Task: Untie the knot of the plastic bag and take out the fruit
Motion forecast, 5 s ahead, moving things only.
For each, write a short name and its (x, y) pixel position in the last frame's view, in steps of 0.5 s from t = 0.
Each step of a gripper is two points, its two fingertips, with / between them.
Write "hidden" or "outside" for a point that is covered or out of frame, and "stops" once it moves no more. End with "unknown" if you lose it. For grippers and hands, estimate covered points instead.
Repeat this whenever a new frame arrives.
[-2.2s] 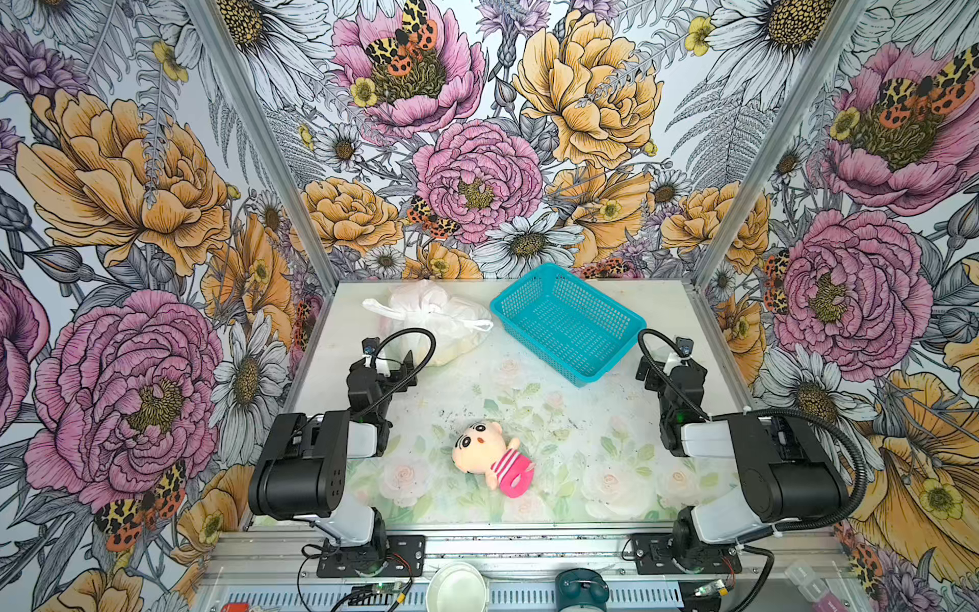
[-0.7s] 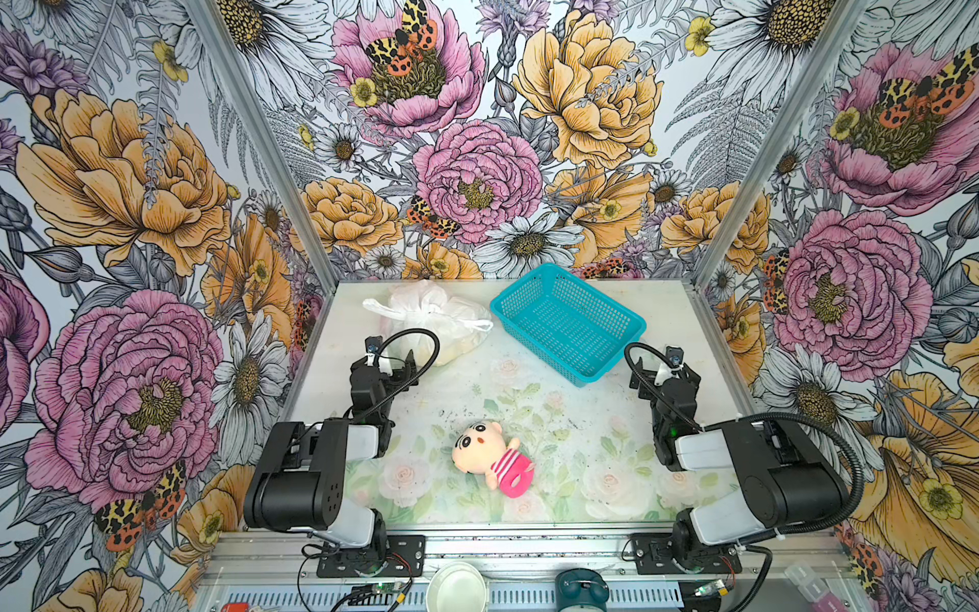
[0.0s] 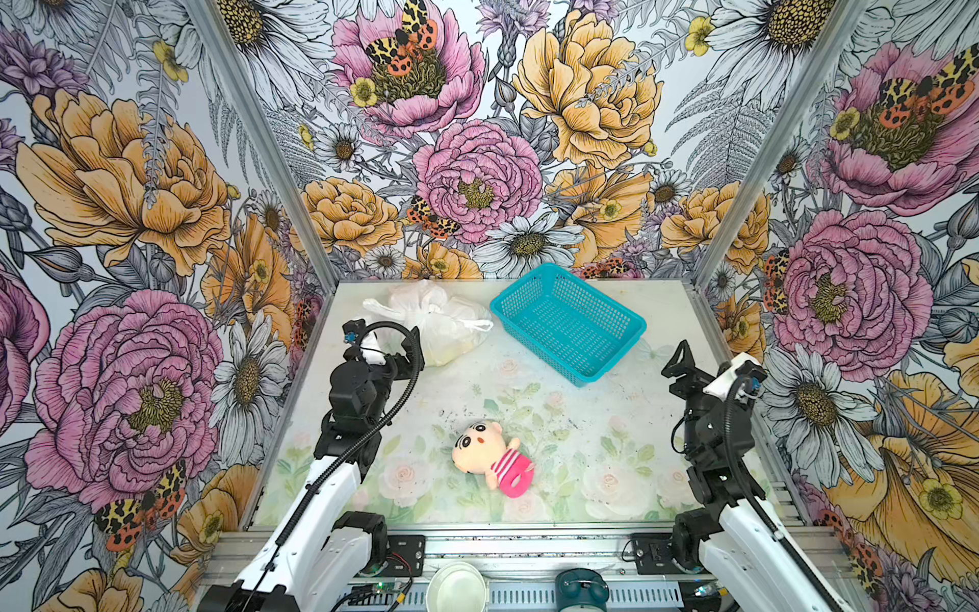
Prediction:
white plastic bag: (433, 324) (433, 324) (433, 324) (433, 324) (433, 325) (434, 327) (434, 329) (434, 329) (432, 329) (441, 341) (457, 362)
robot's left gripper: (375, 335)/(416, 330) (387, 375)/(421, 364) (356, 406)/(389, 384) (364, 403)/(395, 383) (365, 402)/(396, 383) (366, 402)/(396, 383) (368, 401)/(398, 383) (365, 400)/(396, 382) (364, 400)/(396, 382) (364, 400)/(396, 382) (382, 390)/(408, 377)
robot's right gripper: (683, 343)/(721, 363) (624, 336)/(659, 341) (513, 342)/(548, 330) (452, 340)/(481, 325) (432, 344)/(455, 330) (461, 350)/(462, 350) (500, 366)/(503, 364) (439, 349)/(464, 334) (440, 358)/(462, 343) (450, 345)/(451, 344) (490, 377)/(490, 376)

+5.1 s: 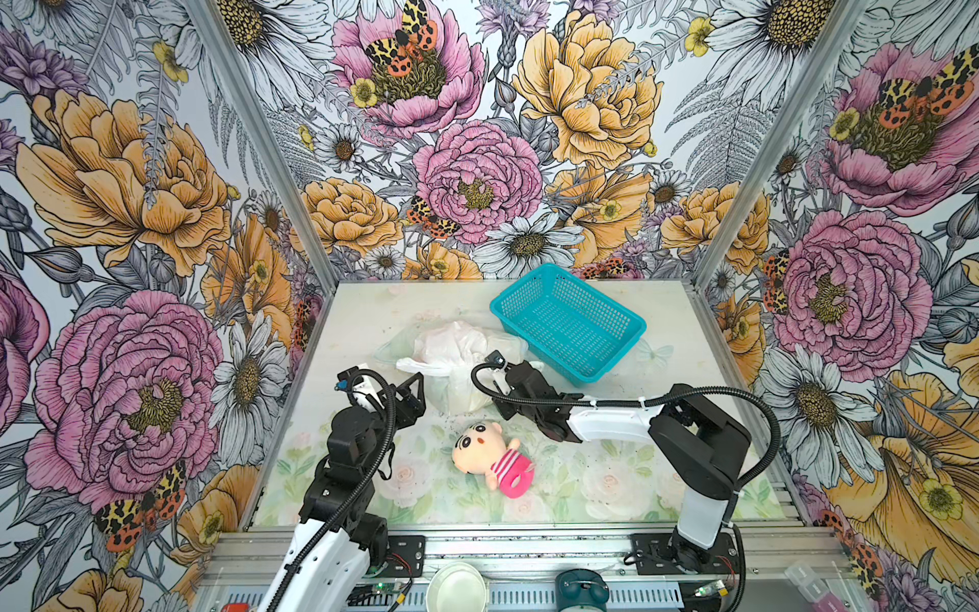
robot's left gripper: (396, 385)/(422, 375) (446, 360)/(480, 355) (418, 350)/(452, 336) (447, 345)/(479, 339) (455, 358)/(482, 351) (462, 353)/(463, 353) (450, 374)/(451, 374) (435, 376)/(436, 376) (419, 382)/(420, 381) stops
robot's right gripper: (496, 382)/(496, 382) (503, 381)/(503, 381) (504, 375)/(504, 375) (505, 376)/(506, 375) (506, 376)/(506, 376) (506, 376)/(506, 376) (508, 381)/(508, 381) (514, 377)/(515, 377) (521, 372)/(521, 372) (532, 368)/(532, 368) (505, 379)/(533, 362)

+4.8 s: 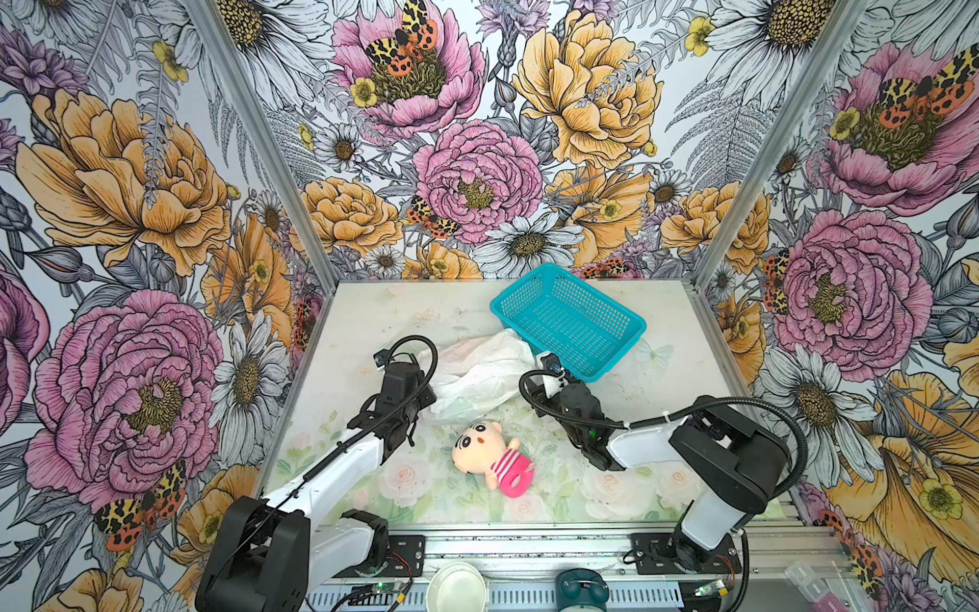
robot's left gripper: (419, 384)/(419, 383) (413, 382)/(422, 377) (406, 392)/(432, 377) (405, 409)/(427, 389) (404, 409)/(425, 388) (404, 410)/(426, 388) (409, 414)/(433, 392) (418, 408)/(442, 387) (436, 391)/(436, 391) (422, 392)/(423, 391) (421, 392)/(422, 391)
robot's right gripper: (524, 376)/(545, 366) (481, 376)/(511, 355) (500, 374)/(500, 373) (504, 374)/(505, 373) (500, 378)/(512, 370) (488, 381)/(508, 367) (499, 378)/(500, 377) (494, 387)/(495, 387) (494, 387)/(494, 387) (496, 386)/(511, 375) (498, 379)/(504, 374)

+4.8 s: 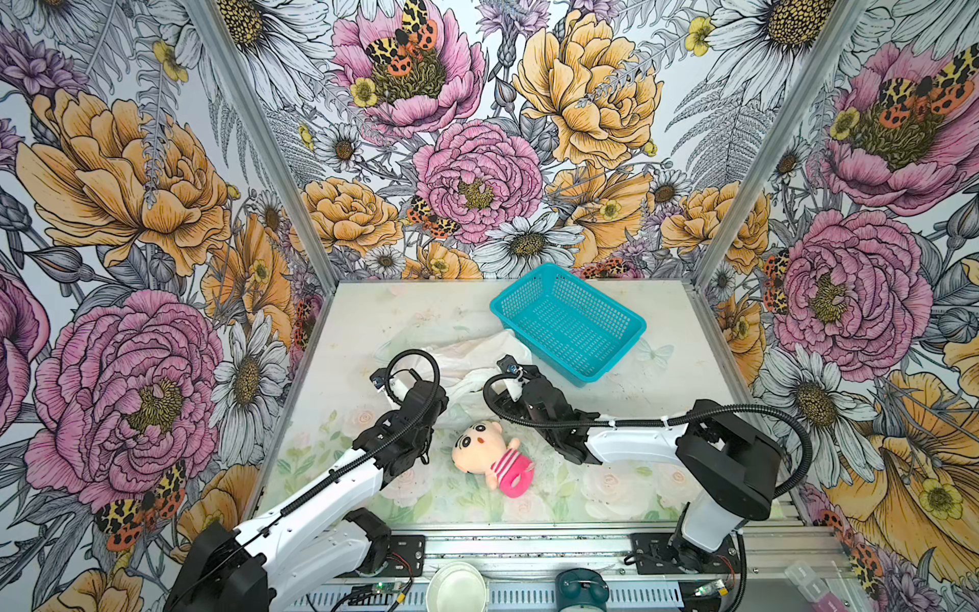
robot's left gripper: (422, 391)/(423, 391) (418, 393)/(419, 392) (409, 395)/(409, 394) (392, 401)/(392, 400) (392, 404)/(392, 403) (390, 404)/(390, 404) (389, 404)/(390, 403) (389, 405)/(390, 404) (365, 402)/(394, 381) (393, 401)/(433, 388) (400, 349)/(401, 349)
robot's right gripper: (489, 386)/(515, 366) (505, 377)/(506, 377) (525, 378)/(525, 377) (544, 379)/(545, 379) (555, 381)/(556, 381) (523, 363)/(555, 352) (491, 373)/(519, 354) (515, 352)/(515, 352) (521, 339)/(521, 339) stops

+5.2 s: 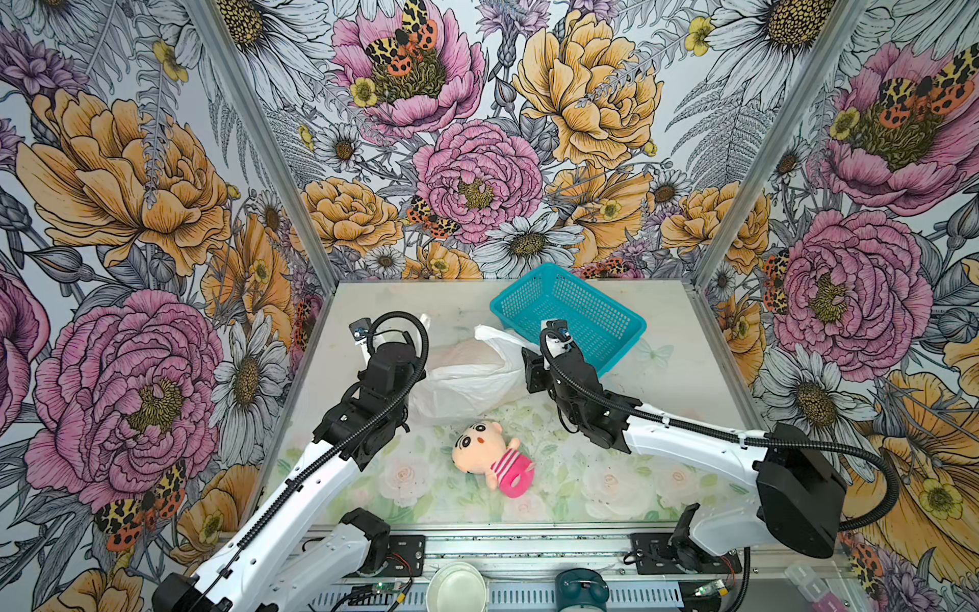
white plastic bag: (465, 378) (460, 379) (460, 378) (459, 373) (462, 354) (463, 337) (470, 346) (478, 351) stops
robot's left gripper: (395, 348)/(396, 348) (381, 355)/(411, 344) (387, 361)/(431, 349) (401, 356)/(438, 348) (403, 317)/(404, 317) (390, 261)/(391, 260) (415, 337)/(417, 336) (409, 356)/(411, 356) (406, 363)/(408, 363) (361, 330)/(397, 318) (418, 243)/(468, 247)
robot's right gripper: (522, 350)/(540, 347) (491, 347)/(527, 326) (510, 347)/(512, 346) (518, 340)/(519, 340) (524, 333)/(525, 332) (525, 281)/(525, 281) (536, 319)/(552, 319) (527, 292)/(566, 286) (511, 309)/(533, 303) (528, 308)/(529, 308) (525, 304)/(526, 304)

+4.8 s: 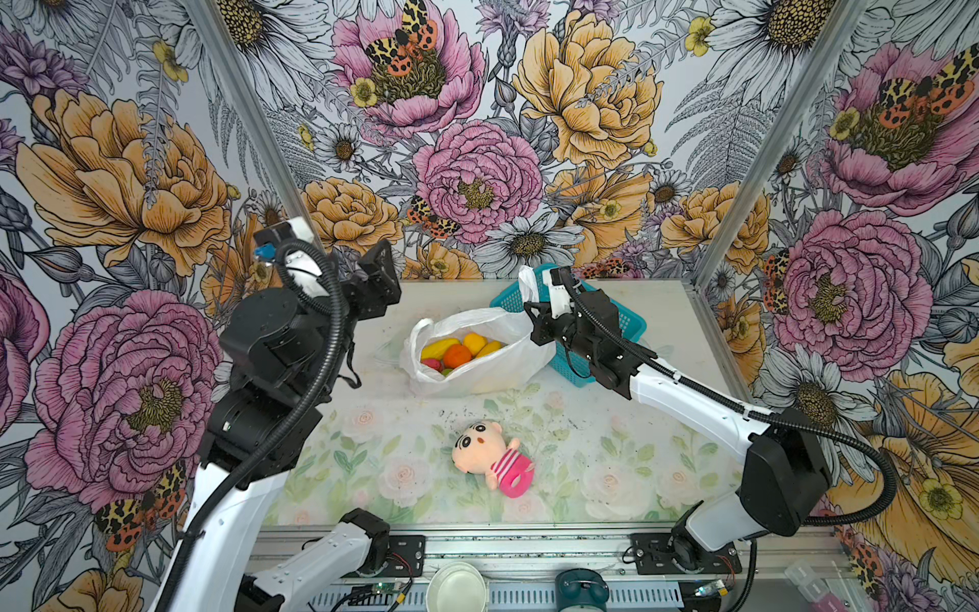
white plastic bag: (479, 350) (480, 350) (480, 352) (480, 351) (472, 344) (469, 349) (467, 358) (465, 364) (463, 362) (462, 356) (463, 342)
robot's left gripper: (342, 254)/(393, 243) (456, 276)/(494, 291) (460, 314)/(494, 337) (448, 308)/(469, 319) (446, 274)/(447, 274) (430, 239)/(431, 239) (440, 272)/(441, 272) (467, 320)/(469, 321) (459, 321)/(466, 324) (430, 332)/(461, 341) (437, 282)/(439, 282)
robot's right gripper: (525, 304)/(526, 304) (527, 306)/(527, 306) (528, 305)/(529, 305) (530, 305)/(531, 305) (523, 304)/(538, 300) (516, 305)/(545, 298) (513, 308)/(544, 300) (508, 322)/(539, 302) (527, 321)/(528, 320) (534, 317)/(534, 317) (526, 318)/(537, 310)

